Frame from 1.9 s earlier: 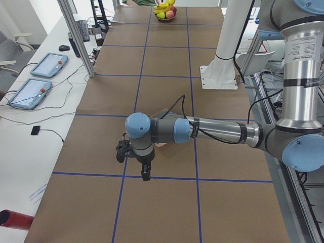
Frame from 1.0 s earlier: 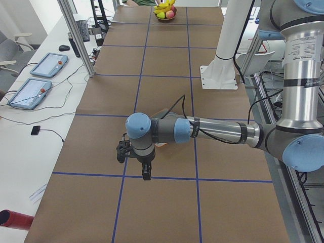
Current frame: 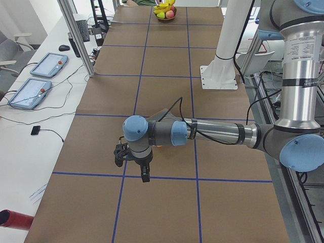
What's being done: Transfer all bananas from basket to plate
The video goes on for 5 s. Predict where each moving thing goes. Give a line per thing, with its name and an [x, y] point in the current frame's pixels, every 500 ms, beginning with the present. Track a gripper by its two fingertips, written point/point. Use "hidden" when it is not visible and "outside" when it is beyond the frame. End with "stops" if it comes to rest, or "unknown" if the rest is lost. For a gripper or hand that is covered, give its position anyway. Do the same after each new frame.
robot's right gripper: [160, 2]/outside [161, 2]/outside [161, 2]/outside [160, 4]/outside [161, 8]/[159, 1] [162, 9]/[160, 3] [162, 9]/[160, 3] [162, 9]/[161, 4] [161, 8]/[160, 5] [160, 5]/[159, 2] outside

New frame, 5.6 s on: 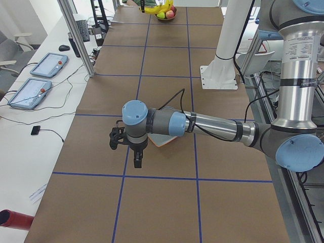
yellow banana: [151, 10] [155, 35] hidden hidden hidden [157, 47] [158, 47] [159, 47] [159, 47] stops
robot's left gripper: [139, 165]/[141, 147] [136, 142]/[137, 125] [138, 100]/[137, 86] [150, 69]/[147, 57] [161, 58]/[159, 46] [167, 53]/[165, 41] [168, 52]/[165, 41] [168, 53]/[165, 42] [167, 52]/[166, 45] stops
robot's right gripper: [144, 12]/[144, 9] [145, 36]/[145, 33] [146, 43]/[148, 42] [147, 45]/[149, 44] [148, 47]/[150, 46] [149, 46]/[150, 45] [151, 46]/[152, 45] [153, 46]/[155, 45] [154, 46]/[155, 45] [153, 45]/[155, 45] [151, 42]/[155, 42]

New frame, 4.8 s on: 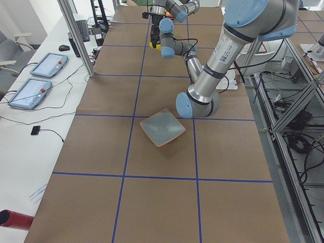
yellow banana: [159, 47] [160, 53] [160, 59] [159, 71] [158, 89] [156, 105] [156, 114] [157, 122] [160, 130] [162, 131] [163, 131]
robot's left gripper: [167, 51]/[166, 45] [167, 52]/[166, 46] [168, 59]/[167, 53] [168, 78]/[166, 72] [166, 98]/[163, 92] [167, 106]/[163, 101] [168, 114]/[163, 108] [167, 123]/[163, 118] [170, 129]/[165, 123] [169, 129]/[160, 119] [154, 131]/[147, 118]
robot's right gripper: [152, 43]/[155, 43] [149, 39]/[152, 39] [143, 29]/[147, 30] [143, 28]/[147, 27] [144, 28]/[147, 26] [144, 28]/[147, 26] [144, 28]/[147, 26] [144, 28]/[147, 26] [144, 28]/[147, 26] [145, 25]/[147, 23] [146, 19]/[146, 15]

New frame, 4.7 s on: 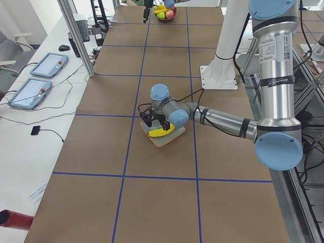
robot's left gripper: [165, 129]/[156, 118] [151, 131]/[144, 118] [149, 130]/[142, 116] [149, 129]/[142, 116] [148, 129]/[142, 115] stops
robot's right gripper: [145, 24]/[146, 21] [147, 16]/[147, 12] [150, 7]/[150, 2] [153, 6]/[153, 0] [156, 7]/[155, 1] [156, 8]/[155, 2] [158, 8]/[157, 2] [160, 9]/[159, 3] [161, 9]/[160, 4] stops

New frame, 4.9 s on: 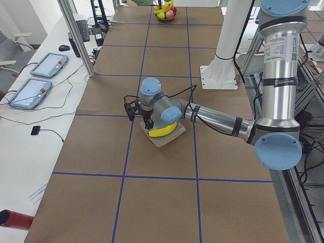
yellow banana: [163, 10] [162, 8] [161, 6] [155, 9] [150, 13] [151, 27] [152, 41] [155, 44] [157, 46] [159, 48] [159, 48]
robot's left gripper: [146, 127]/[141, 114] [146, 127]/[140, 114] [146, 127]/[140, 113] [141, 122]/[136, 109] [140, 108]/[136, 96] [147, 89]/[143, 77] [155, 66]/[151, 54] [162, 56]/[159, 45] [165, 55]/[162, 44] [166, 56]/[163, 44] [167, 56]/[164, 45]
robot's right gripper: [161, 9]/[160, 6] [159, 8]/[159, 5] outside outside [141, 15]/[142, 13] [139, 32]/[140, 30] [142, 43]/[143, 41] [147, 48]/[149, 47] [151, 48]/[153, 47] stops

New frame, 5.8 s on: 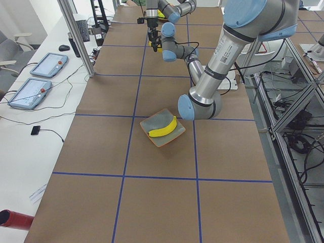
yellow banana: [159, 48] [160, 50] [161, 53] [159, 59] [156, 72] [151, 92] [152, 105] [155, 115] [157, 123] [159, 124] [160, 125]
robot's left gripper: [167, 55]/[165, 47] [167, 54]/[165, 48] [167, 54]/[165, 49] [167, 60]/[165, 55] [165, 72]/[162, 67] [162, 91]/[157, 86] [161, 108]/[155, 104] [161, 113]/[155, 109] [164, 114]/[153, 108] [163, 113]/[152, 105] [157, 111]/[147, 101]
robot's right gripper: [153, 47]/[155, 47] [152, 47]/[155, 46] [151, 46]/[155, 44] [146, 37]/[151, 36] [143, 33]/[149, 32] [142, 33]/[148, 31] [142, 33]/[148, 31] [143, 33]/[148, 31] [143, 33]/[148, 31] [143, 29]/[148, 27] [150, 20]/[152, 17]

